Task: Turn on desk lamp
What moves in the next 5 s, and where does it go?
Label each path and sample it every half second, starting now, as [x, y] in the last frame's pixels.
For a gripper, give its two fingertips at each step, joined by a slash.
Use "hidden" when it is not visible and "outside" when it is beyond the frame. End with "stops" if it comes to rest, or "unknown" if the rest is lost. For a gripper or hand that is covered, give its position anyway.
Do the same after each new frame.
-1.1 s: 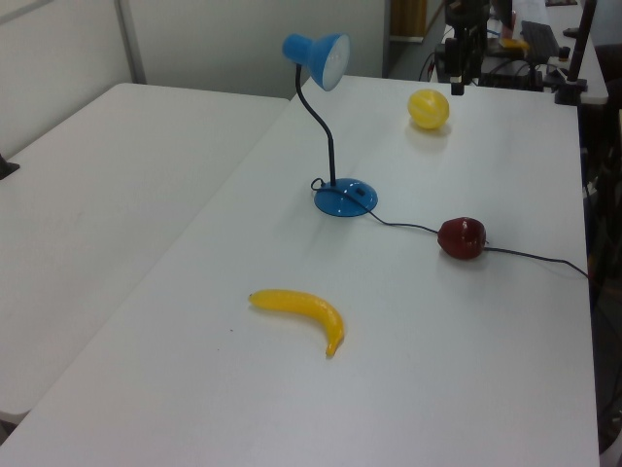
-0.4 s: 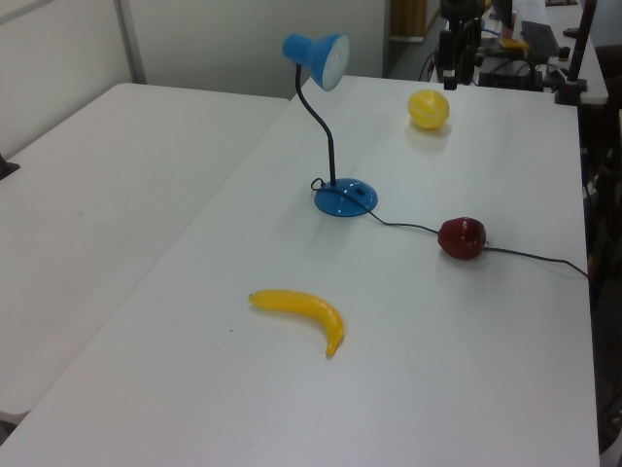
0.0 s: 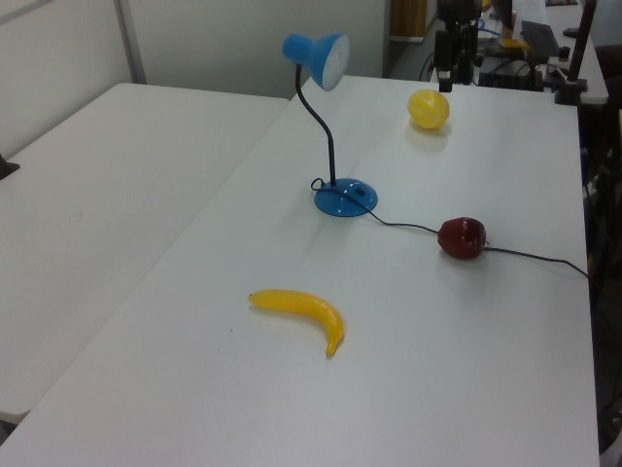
robot gripper: [445, 91]/[466, 84] [450, 91]/[462, 86] [432, 101]/[435, 99] [393, 127]/[396, 126] [367, 152]/[370, 151] [361, 169]/[364, 168] [359, 181]/[362, 180] [357, 190]/[360, 189] [354, 189]/[356, 188] [362, 178]/[365, 177] [418, 134]/[422, 131]

